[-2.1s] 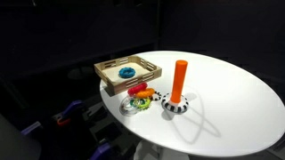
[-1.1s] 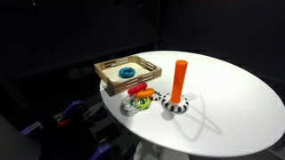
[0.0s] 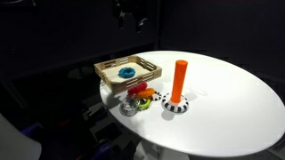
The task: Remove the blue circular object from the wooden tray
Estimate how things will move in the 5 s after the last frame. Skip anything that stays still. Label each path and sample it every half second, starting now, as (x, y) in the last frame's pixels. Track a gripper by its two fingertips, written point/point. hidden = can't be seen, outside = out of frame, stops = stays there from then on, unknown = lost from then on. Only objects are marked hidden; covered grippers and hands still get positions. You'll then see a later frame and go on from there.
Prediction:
gripper: (138, 32)/(122, 29) (139, 36)/(124, 33) (138, 44)/(123, 40) (137, 57)/(123, 54) (138, 65)/(125, 62) (138, 71)/(125, 67) (138, 75)/(125, 71) (139, 77)/(126, 73) (139, 77)/(128, 73) (136, 77)/(131, 75) (138, 73)/(134, 71)

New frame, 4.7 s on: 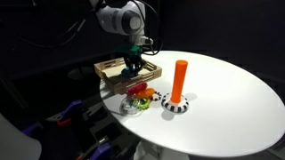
blue textured ring: (129, 72) (133, 66) (137, 66) (143, 67) (150, 73) (149, 78) (149, 82) (151, 85) (154, 85) stops
gripper: (136, 76)/(132, 75) (140, 69)/(136, 68) (145, 68)/(140, 66) (149, 73)/(146, 71) (156, 78)/(153, 76) (155, 84)/(152, 82) (155, 84)/(150, 81) (156, 80)/(147, 76) (148, 74)/(137, 68) (137, 64)/(124, 58) (137, 47)/(123, 43)

